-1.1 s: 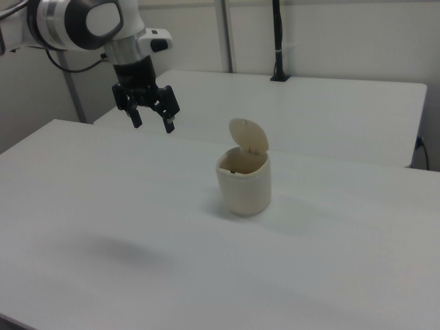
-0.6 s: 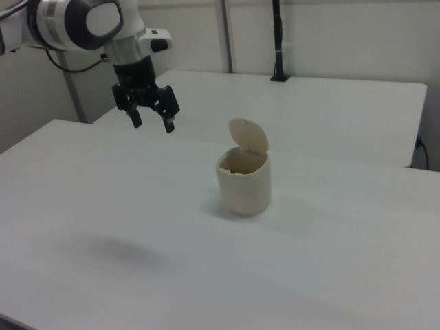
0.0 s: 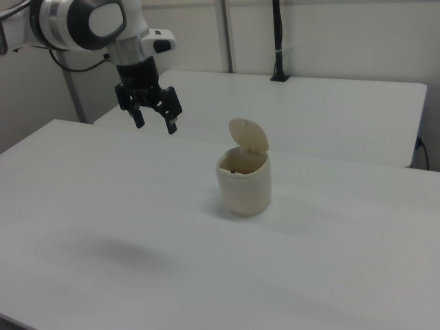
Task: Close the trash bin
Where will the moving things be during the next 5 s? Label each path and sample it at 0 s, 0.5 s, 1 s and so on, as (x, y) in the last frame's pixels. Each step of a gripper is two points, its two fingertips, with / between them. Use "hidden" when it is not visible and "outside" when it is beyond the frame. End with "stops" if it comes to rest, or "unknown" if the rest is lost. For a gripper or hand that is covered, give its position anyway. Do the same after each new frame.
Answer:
cream trash bin lid: (249, 135) (249, 135) (249, 135) (249, 135) (249, 135) (249, 135) (249, 136) (248, 136) (247, 140) (245, 146) (243, 156)
gripper: (173, 132)/(143, 127) (174, 130)/(147, 122) (193, 116)/(183, 96) (209, 87)/(208, 78) (229, 94)/(229, 94) (245, 105)/(245, 105) (251, 117)/(251, 116) (254, 121)/(254, 121) (250, 125)/(250, 125) (243, 139)/(243, 139) (233, 157)/(233, 157)

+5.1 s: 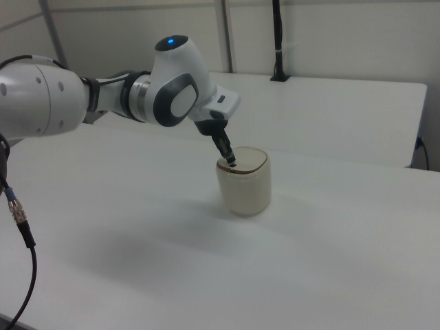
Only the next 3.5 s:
gripper: (232, 161)/(232, 161) (231, 165)/(231, 165) (231, 166)/(231, 166) (223, 152)/(223, 152) (181, 132)/(179, 124) (159, 130)/(142, 113) (172, 129)/(143, 122) (173, 128)/(141, 125)

